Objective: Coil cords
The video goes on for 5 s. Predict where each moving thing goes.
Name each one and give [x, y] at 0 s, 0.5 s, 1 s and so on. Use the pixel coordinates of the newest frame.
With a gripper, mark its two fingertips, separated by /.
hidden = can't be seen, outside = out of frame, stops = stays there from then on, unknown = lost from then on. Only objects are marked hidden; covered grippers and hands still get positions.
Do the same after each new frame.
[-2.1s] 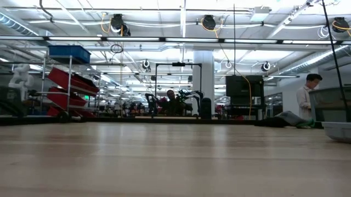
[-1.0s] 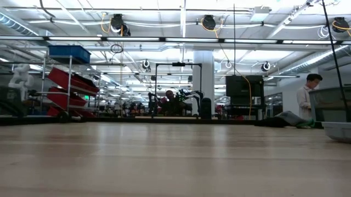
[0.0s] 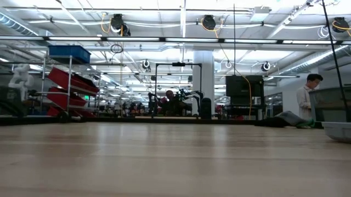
black spool with white cord: hidden hidden hidden hidden hidden hidden [185, 33] [182, 84] [175, 110] [176, 118] [176, 124]
right gripper: outside outside outside outside outside outside [192, 23]/[193, 30] [185, 80]/[188, 85] [182, 116]/[190, 114] [185, 119]/[203, 117] [191, 115]/[220, 112]

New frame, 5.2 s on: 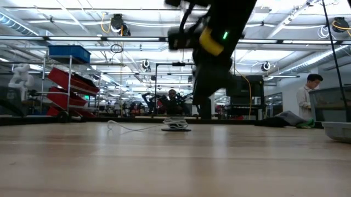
left gripper: outside outside outside outside [127, 18]/[92, 43] [112, 26]/[80, 53] [100, 28]/[73, 56] [96, 26]/[73, 53] [92, 26]/[72, 52] [88, 27]/[70, 52] [85, 31]/[66, 55]
right gripper: [197, 105]/[233, 96] outside outside [280, 3]/[290, 24] [274, 36]/[283, 57] [266, 60]/[280, 78] [264, 62]/[278, 81] [265, 57]/[276, 79] [265, 55]/[275, 77] [264, 55]/[275, 77] [262, 59]/[278, 80]

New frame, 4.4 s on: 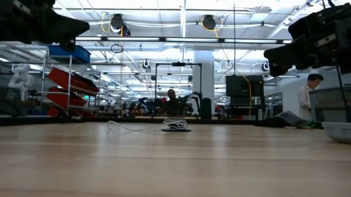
left gripper: [89, 26]/[71, 51] [85, 30]/[67, 54] [82, 34]/[63, 58] [83, 39]/[65, 63] [84, 41]/[66, 64] [85, 41]/[67, 65] [86, 42]/[67, 66] [85, 42]/[67, 66] [83, 40]/[66, 64] stops
right gripper: [264, 54]/[274, 76] [262, 58]/[277, 80] [261, 62]/[280, 83] [268, 56]/[293, 78] [271, 53]/[296, 75] [275, 49]/[296, 72] [281, 43]/[295, 70] stops

